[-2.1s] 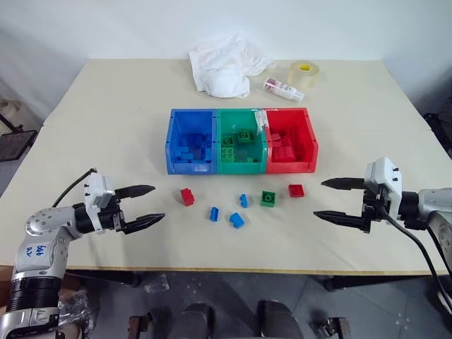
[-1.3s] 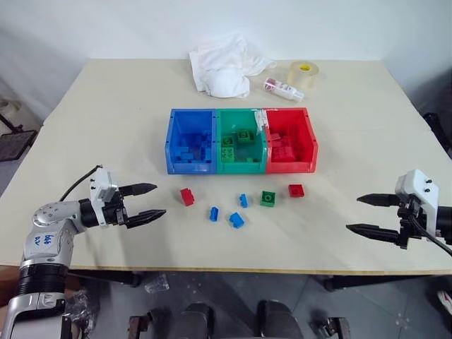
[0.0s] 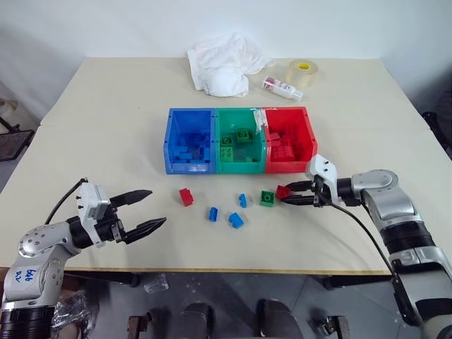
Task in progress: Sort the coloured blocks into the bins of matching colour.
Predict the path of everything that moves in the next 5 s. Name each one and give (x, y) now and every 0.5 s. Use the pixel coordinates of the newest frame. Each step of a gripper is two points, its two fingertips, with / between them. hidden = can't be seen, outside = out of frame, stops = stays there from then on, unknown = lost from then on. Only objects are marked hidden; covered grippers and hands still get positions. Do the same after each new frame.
red block: (283, 192) (286, 155) (283, 141) (288, 142) (287, 141) (287, 141) (287, 141) hidden hidden (282, 141) (285, 141)
green block: (267, 198) (263, 198) (262, 198) (266, 198) (265, 198) (266, 195) (268, 175) (250, 136) (229, 142) (234, 143) (236, 143)
left gripper: (153, 192)/(167, 219) (160, 190)/(173, 217) (168, 188)/(180, 215) (170, 188)/(181, 214) (173, 185)/(184, 213) (171, 186)/(183, 214) (168, 185)/(181, 213) (165, 184)/(178, 212) (160, 186)/(173, 214) (163, 180)/(176, 208) (167, 182)/(178, 209)
right gripper: (284, 187)/(280, 200) (294, 142)/(284, 161) (304, 133)/(293, 160) (325, 191)/(320, 221) (296, 192)/(292, 221) (258, 185)/(254, 207) (254, 169)/(251, 183) (244, 123)/(236, 142) (237, 122)/(226, 149) (269, 148)/(262, 178) (312, 181)/(305, 212)

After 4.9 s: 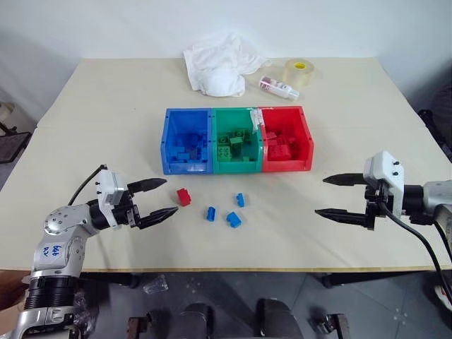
small blue block: (240, 200) (242, 200) (240, 201) (237, 199) (220, 173) (193, 137) (189, 144) (190, 145) (192, 144) (191, 144) (185, 145)
wide blue block: (234, 220) (235, 220) (234, 220) (237, 217) (240, 215) (239, 216) (241, 216) (241, 215) (242, 215) (233, 204) (206, 177)
left gripper: (167, 181)/(178, 208) (166, 186)/(177, 214) (161, 191)/(174, 220) (159, 192)/(173, 220) (157, 187)/(170, 216) (156, 183)/(168, 212) (159, 184)/(171, 214) (158, 188)/(169, 217) stops
right gripper: (323, 180)/(315, 211) (268, 186)/(265, 216) (238, 187)/(236, 215) (232, 191)/(232, 208) (217, 167)/(214, 182) (200, 133)/(195, 154) (217, 146)/(214, 178) (238, 175)/(236, 206) (237, 190)/(234, 219) (227, 187)/(223, 212) (210, 152)/(200, 177)

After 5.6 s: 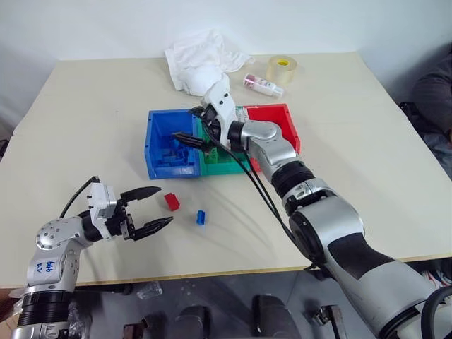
red block: hidden hidden (282, 141) (290, 142) (293, 143) (293, 143) (293, 143) (293, 143) (291, 142) stops
green block: hidden (232, 143) (234, 143) (242, 143) (245, 143) (245, 143) (245, 143) (245, 143) (242, 142) stops
small blue block: (178, 146) (188, 145) (189, 145) (197, 143) (201, 143) (201, 143) (201, 143) (201, 143) (198, 143) stops
wide blue block: (174, 145) (179, 157) (181, 156) (189, 155) (192, 155) (192, 155) hidden (192, 154) (190, 154) stops
narrow blue block: (201, 218) (208, 215) (209, 215) (215, 213) (218, 213) (218, 213) (218, 185) (208, 157) (200, 151) stops
red block: (172, 202) (180, 199) (182, 198) (188, 196) (191, 194) (191, 192) (191, 192) (190, 191) (187, 191) stops
left gripper: (162, 189)/(173, 218) (164, 185)/(175, 215) (162, 191)/(173, 220) (159, 215)/(175, 246) (203, 198)/(218, 229) (218, 199)/(227, 222) (220, 178)/(230, 191) (206, 130)/(220, 144) (185, 130)/(201, 151) (160, 165)/(175, 194) (144, 193)/(155, 222)
right gripper: (189, 110)/(172, 134) (237, 155)/(235, 186) (292, 194)/(295, 228) (287, 191)/(291, 225) (290, 197)/(291, 231) (299, 197)/(295, 231) (304, 190)/(297, 224) (315, 175)/(305, 208) (315, 167)/(306, 199) (307, 166)/(302, 197) (301, 165)/(297, 197)

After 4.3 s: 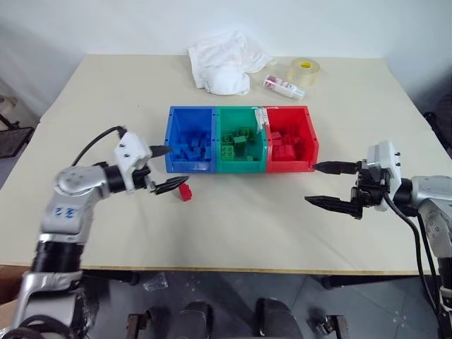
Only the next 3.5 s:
red block: (185, 192) (186, 192) (184, 192) (185, 189) (224, 152) (284, 142) (300, 144) (301, 145)
left gripper: (172, 149)/(189, 177) (141, 188)/(153, 218) (172, 183)/(183, 210) (184, 183)/(194, 198) (225, 147)/(234, 162) (282, 115)/(295, 131) (273, 92)/(291, 114) (179, 137)/(192, 162)
right gripper: (311, 167)/(304, 198) (301, 164)/(298, 195) (304, 170)/(300, 202) (310, 174)/(303, 205) (328, 167)/(316, 198) (336, 174)/(321, 204) (338, 169)/(323, 200) (333, 168)/(325, 198)

